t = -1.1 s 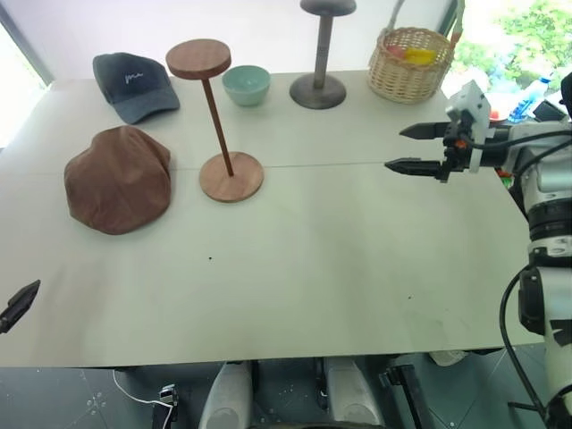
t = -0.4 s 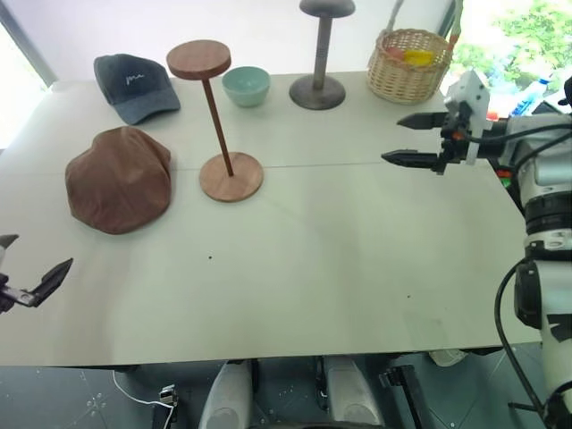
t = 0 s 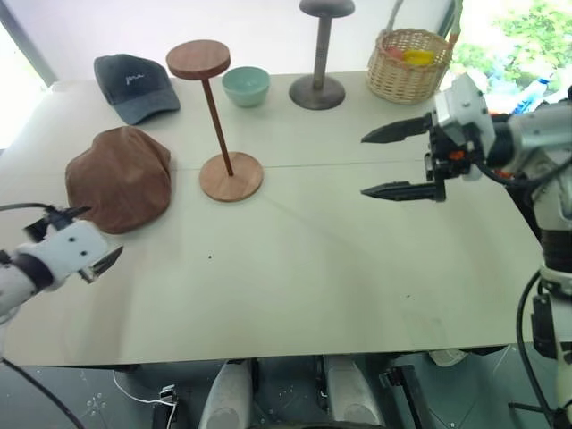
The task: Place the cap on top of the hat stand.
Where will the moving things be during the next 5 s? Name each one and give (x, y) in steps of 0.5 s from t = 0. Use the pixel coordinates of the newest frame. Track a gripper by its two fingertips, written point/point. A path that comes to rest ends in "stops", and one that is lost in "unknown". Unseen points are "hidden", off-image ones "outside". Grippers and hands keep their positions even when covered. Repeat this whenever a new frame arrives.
brown flat cap: (119, 180) (123, 176) (122, 171) (115, 94) (127, 20) (217, 30) (196, 63) (211, 76) (204, 79) (193, 82) (182, 86)
left gripper: (91, 207)/(123, 246) (124, 197)/(141, 227) (114, 173)/(125, 186) (93, 90)/(101, 101) (91, 9)/(98, 20) (187, 10)/(192, 21) (174, 53)/(181, 65) (156, 51)/(189, 105) (144, 84)/(175, 134) (99, 133)/(134, 172) (49, 130)/(74, 162)
right gripper: (360, 141)/(360, 192) (358, 156)/(358, 213) (366, 153)/(360, 209) (393, 110)/(378, 167) (422, 66)/(398, 122) (433, 50)/(406, 107) (426, 52)/(399, 108) (417, 54)/(391, 109) (404, 58)/(381, 114) (333, 101)/(319, 165) (260, 88)/(252, 141)

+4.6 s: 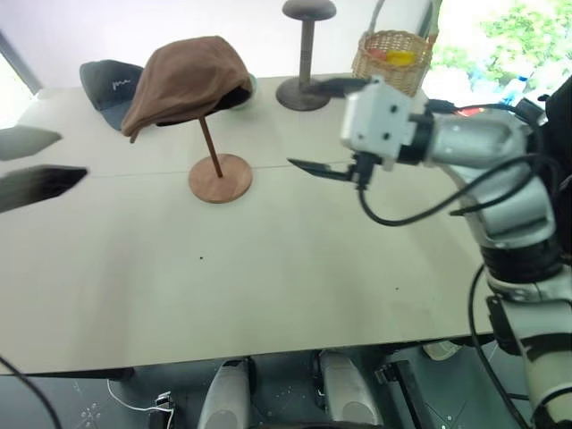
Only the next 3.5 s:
brown flat cap: (187, 83) (180, 86) (174, 89) (169, 90) (167, 86) (173, 95) (179, 101) (179, 101)
left gripper: (63, 136)/(88, 171) (46, 129)/(71, 160) (30, 121)/(53, 149) (19, 111)/(42, 137) (19, 97)/(41, 120) (20, 94)/(44, 118) (21, 101)/(45, 125) (14, 116)/(37, 139)
right gripper: (299, 88)/(286, 159) (250, 87)/(244, 137) (200, 86)/(202, 114) (171, 87)/(178, 100) (174, 89)/(180, 99) (186, 105)/(187, 131) (256, 120)/(251, 166) (374, 112)/(372, 160)

